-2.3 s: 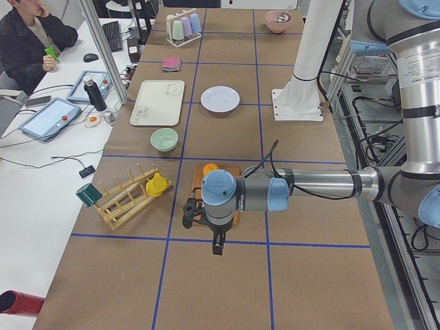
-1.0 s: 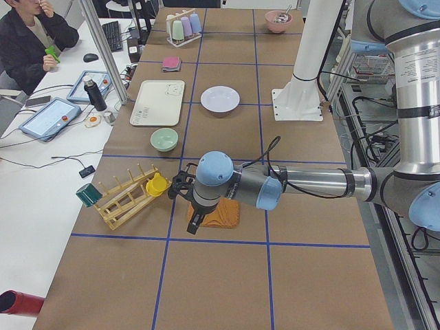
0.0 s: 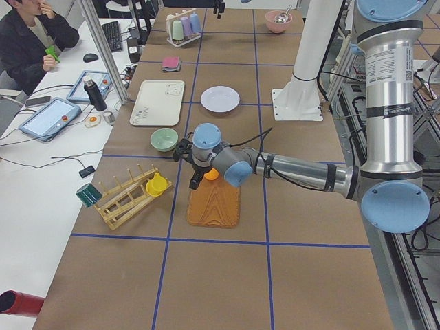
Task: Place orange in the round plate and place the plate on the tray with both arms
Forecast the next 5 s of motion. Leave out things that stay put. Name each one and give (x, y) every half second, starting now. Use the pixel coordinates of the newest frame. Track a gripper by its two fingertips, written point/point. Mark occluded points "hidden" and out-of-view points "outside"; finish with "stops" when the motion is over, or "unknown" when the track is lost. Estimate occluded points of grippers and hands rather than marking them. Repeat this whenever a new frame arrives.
orange: (211, 172) (211, 172) (211, 172) (211, 172) (211, 165) (213, 133) (214, 113) (216, 106) (218, 99) stops
robot's left gripper: (196, 186)/(205, 168) (199, 176)/(207, 160) (205, 175)/(212, 160) (207, 179)/(214, 165) (208, 177)/(214, 165) (209, 145)/(213, 134) (213, 110)/(215, 100) (215, 100)/(215, 91) (218, 103)/(218, 95) (215, 101)/(216, 91) (210, 106)/(213, 95)
robot's right gripper: (218, 20)/(214, 15) (218, 28)/(215, 22) (218, 28)/(216, 22) (218, 28)/(216, 22) (219, 28)/(216, 23) (218, 28)/(215, 23) (217, 28)/(215, 23) (215, 29)/(214, 24) (215, 29)/(214, 24) (215, 29)/(214, 24) (214, 35)/(214, 31)

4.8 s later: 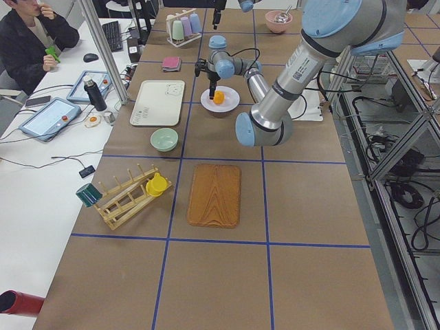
orange: (218, 98) hidden hidden hidden hidden (218, 98) (218, 98) (217, 98) (216, 97) (210, 96) (192, 94)
white round plate: (220, 99) (220, 99) (220, 99) (220, 99) (220, 99) (220, 99) (220, 99) (220, 99) (218, 99) (212, 98) (195, 96)
robot's left gripper: (211, 101)/(213, 90) (206, 116)/(213, 105) (190, 147)/(203, 134) (178, 210)/(193, 191) (179, 243)/(193, 219) (185, 247)/(198, 222) (191, 247)/(203, 222) stops
robot's right gripper: (214, 31)/(213, 26) (214, 41)/(216, 38) (220, 55)/(224, 55) (228, 63)/(233, 64) (235, 70)/(241, 73) (236, 83)/(243, 87) (229, 90)/(236, 93) (226, 93)/(232, 96) (225, 96)/(229, 97) (225, 92)/(226, 93) (216, 83)/(217, 84)

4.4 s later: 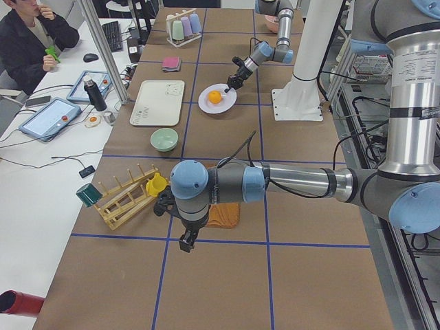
orange: (214, 97) (197, 95) (179, 92) (163, 90) (156, 94) (152, 96) stops
white round plate: (217, 99) (200, 96) (182, 94) (166, 92) (160, 94) stops
green-handled stick: (51, 53) (49, 53) (48, 53) (47, 54) (48, 55) (48, 55) (47, 54) (46, 53) (46, 49) (46, 42) (47, 36)
robot's left gripper: (191, 246)/(203, 221) (191, 245)/(203, 221) (190, 244)/(203, 219) (190, 241)/(202, 216) (189, 240)/(202, 215) (189, 239)/(202, 215) (189, 239)/(202, 215) (192, 242)/(204, 217) (195, 238)/(204, 213) (202, 239)/(211, 214) (210, 245)/(218, 219)
robot's right gripper: (225, 94)/(227, 94) (220, 86)/(221, 87) (200, 84)/(201, 85) (176, 89)/(178, 90) (168, 90)/(169, 91) (166, 90)/(172, 93) (173, 81)/(184, 86) (190, 70)/(199, 67) (199, 44)/(201, 37) (206, 19)/(205, 12) (221, 6)/outside

